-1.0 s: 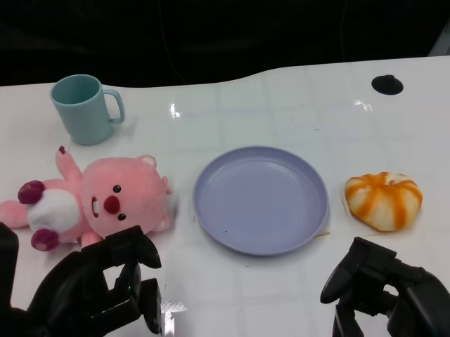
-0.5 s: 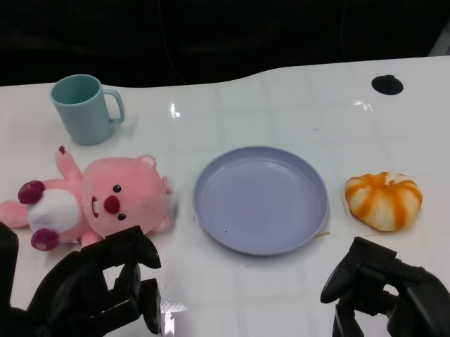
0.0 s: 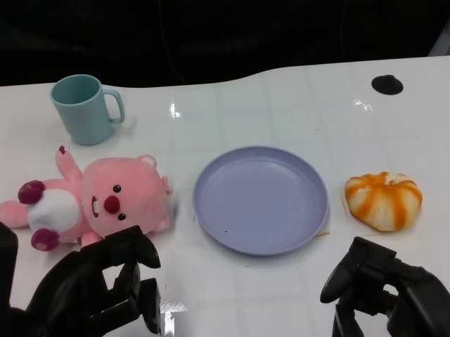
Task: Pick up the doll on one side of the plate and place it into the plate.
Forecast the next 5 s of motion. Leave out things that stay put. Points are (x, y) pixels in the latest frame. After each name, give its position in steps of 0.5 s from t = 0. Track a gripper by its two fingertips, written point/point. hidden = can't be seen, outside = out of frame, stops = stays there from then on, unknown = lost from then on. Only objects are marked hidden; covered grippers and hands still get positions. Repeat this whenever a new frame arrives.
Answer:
pink plush doll: (95, 201) (95, 201) (95, 201) (95, 201) (95, 201) (95, 201) (95, 201) (95, 198) (92, 193) (92, 192) (105, 183)
left gripper: (134, 262)/(158, 267) (137, 244)/(173, 231) (143, 222)/(167, 185) (134, 227)/(146, 156) (110, 233)/(120, 147) (81, 235)/(94, 154) (66, 233)/(79, 167) (63, 227)/(77, 177) (62, 220)/(75, 178) (64, 217)/(77, 178) (82, 205)/(87, 167)

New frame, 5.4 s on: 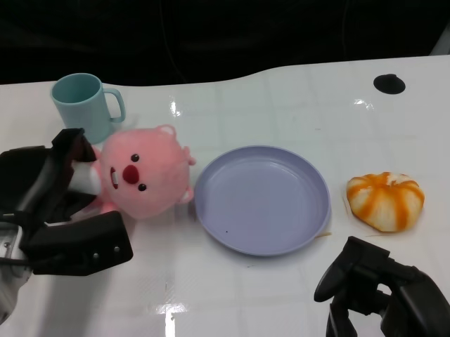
pink plush doll: (115, 176) (169, 174) (212, 180) (255, 186) (268, 183) (271, 176) stops
left gripper: (96, 196)/(95, 158) (149, 193)/(149, 155) (188, 193)/(192, 157) (228, 194)/(235, 158) (232, 194)/(243, 147) (224, 194)/(234, 132) (196, 199)/(220, 157) (153, 211)/(195, 211) (145, 244)/(182, 251) (141, 263)/(168, 272) (142, 260)/(166, 271)
right gripper: (333, 303)/(316, 301) (330, 307)/(312, 303) (329, 309)/(311, 306) (328, 311)/(311, 308) (329, 311)/(312, 308) (330, 310)/(313, 307) (330, 310)/(313, 307) (330, 310)/(312, 308) (335, 308)/(319, 306) (342, 308)/(326, 305) (343, 308)/(327, 305)

